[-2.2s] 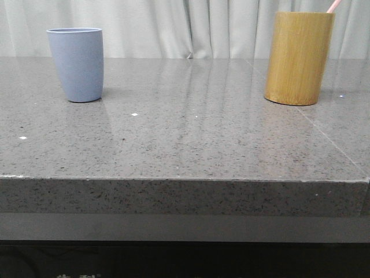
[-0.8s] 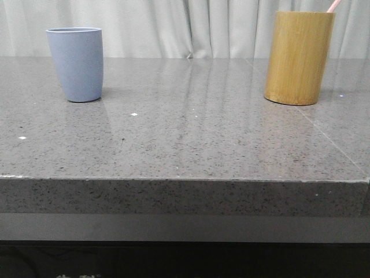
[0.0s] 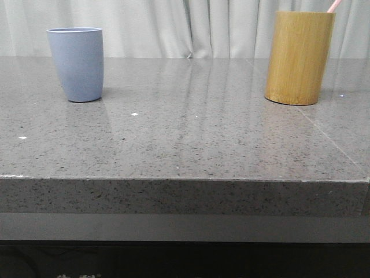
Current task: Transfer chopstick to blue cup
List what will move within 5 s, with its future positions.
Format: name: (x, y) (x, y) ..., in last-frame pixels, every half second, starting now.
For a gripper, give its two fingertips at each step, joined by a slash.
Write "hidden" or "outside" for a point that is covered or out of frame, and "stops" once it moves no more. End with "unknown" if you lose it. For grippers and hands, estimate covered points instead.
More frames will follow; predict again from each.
blue cup: (77, 64) (77, 64) (77, 64) (77, 64) (77, 64) (92, 52) (106, 39) (174, 35) (193, 59) (193, 63) (191, 64)
left gripper: outside outside outside outside (35, 38)/(75, 38) (56, 30)/(82, 29) (77, 22)/(89, 20) (147, 19)/(156, 17) (166, 45)/(177, 43) (168, 51)/(179, 48) outside

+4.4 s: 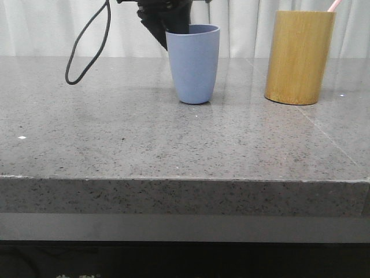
pink chopstick: (316, 35) (316, 35) (316, 35) (316, 35) (316, 35) (316, 35) (316, 35) (316, 32) hidden (196, 0) (194, 4)

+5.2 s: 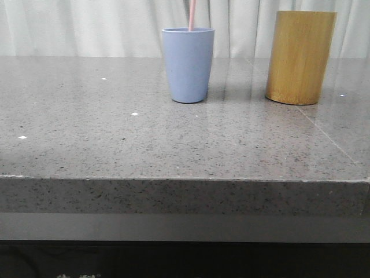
pink chopstick: (193, 7) (192, 22) (184, 29) (177, 31) stops

